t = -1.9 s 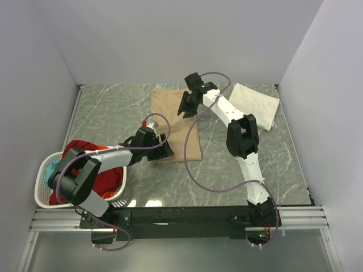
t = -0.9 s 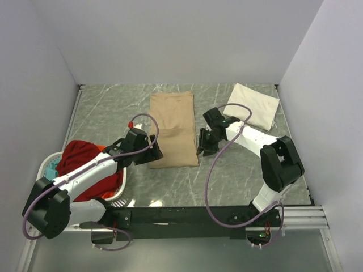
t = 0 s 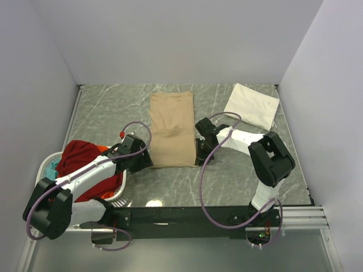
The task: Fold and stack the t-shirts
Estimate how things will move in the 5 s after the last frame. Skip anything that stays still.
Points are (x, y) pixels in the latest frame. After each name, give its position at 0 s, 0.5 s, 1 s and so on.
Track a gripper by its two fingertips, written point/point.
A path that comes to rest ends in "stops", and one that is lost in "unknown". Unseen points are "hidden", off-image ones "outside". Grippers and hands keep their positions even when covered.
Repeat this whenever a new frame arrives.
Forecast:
tan t-shirt: (173, 130) (173, 130) (173, 130) (173, 130) (174, 132) (176, 139) (177, 148) (179, 150) (181, 145) (183, 142) (183, 139)
robot's left gripper: (141, 169)/(152, 164) (142, 171)/(150, 167) (144, 167)/(152, 164) (148, 166)/(150, 165) (149, 164)/(149, 164) (146, 166)/(146, 166) (147, 176)/(147, 176) (148, 172)/(148, 172) (155, 154)/(155, 154) (155, 138)/(155, 138) (155, 129)/(155, 129)
robot's right gripper: (196, 164)/(199, 165) (196, 165)/(196, 165) (196, 166)/(196, 166) (195, 166)/(195, 166) (196, 167)/(196, 167) (201, 168)/(201, 168) (205, 175)/(205, 175) (209, 175)/(209, 175) (213, 150)/(213, 150) (210, 130)/(210, 130) (204, 117)/(204, 117)

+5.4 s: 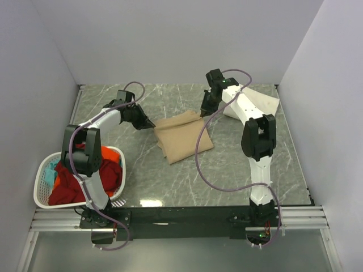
tan t-shirt: (183, 137) (183, 137) (183, 137) (183, 137) (183, 137) (183, 137) (186, 137) (187, 137) (188, 136) (190, 134) (203, 115)
robot's left gripper: (154, 126)/(154, 126) (142, 128)/(152, 117) (154, 137)/(165, 129) (153, 142)/(163, 136) (158, 142)/(163, 139) (163, 142)/(163, 142) (165, 142)/(165, 142) (166, 142)/(166, 142) (167, 142)/(167, 142) (163, 141)/(172, 137) (152, 145)/(165, 141)
robot's right gripper: (202, 116)/(202, 116) (193, 107)/(202, 110) (195, 114)/(207, 117) (198, 125)/(209, 129) (198, 125)/(210, 129) (200, 126)/(210, 130) (202, 130)/(211, 134) (198, 132)/(206, 135) (196, 137)/(199, 137) (201, 135)/(201, 135) (212, 106)/(212, 106)

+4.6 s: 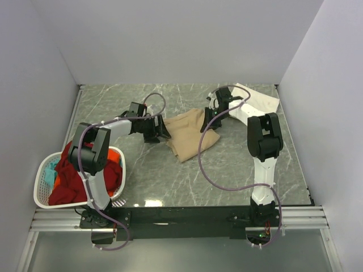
tan t-shirt: (191, 134) (206, 111) (224, 102) (234, 95) (244, 90) (249, 93) (251, 100) (253, 102) stops
robot's left gripper: (160, 141)/(170, 137) (151, 148)/(164, 143) (149, 153)/(161, 148) (149, 153)/(161, 148) (149, 153)/(161, 148) (149, 155)/(161, 149) (145, 154)/(158, 149) (140, 138)/(154, 133) (128, 136)/(142, 128) (118, 145)/(132, 135) (115, 153)/(129, 143)
robot's right gripper: (202, 132)/(202, 132) (215, 104)/(215, 104) (235, 96)/(235, 96) (242, 91)/(242, 91) (251, 83)/(251, 83) (258, 91)/(258, 91) (265, 99)/(273, 103) (267, 107)/(281, 114) (245, 119)/(261, 125) (223, 146)/(237, 150) (223, 145)/(237, 149)

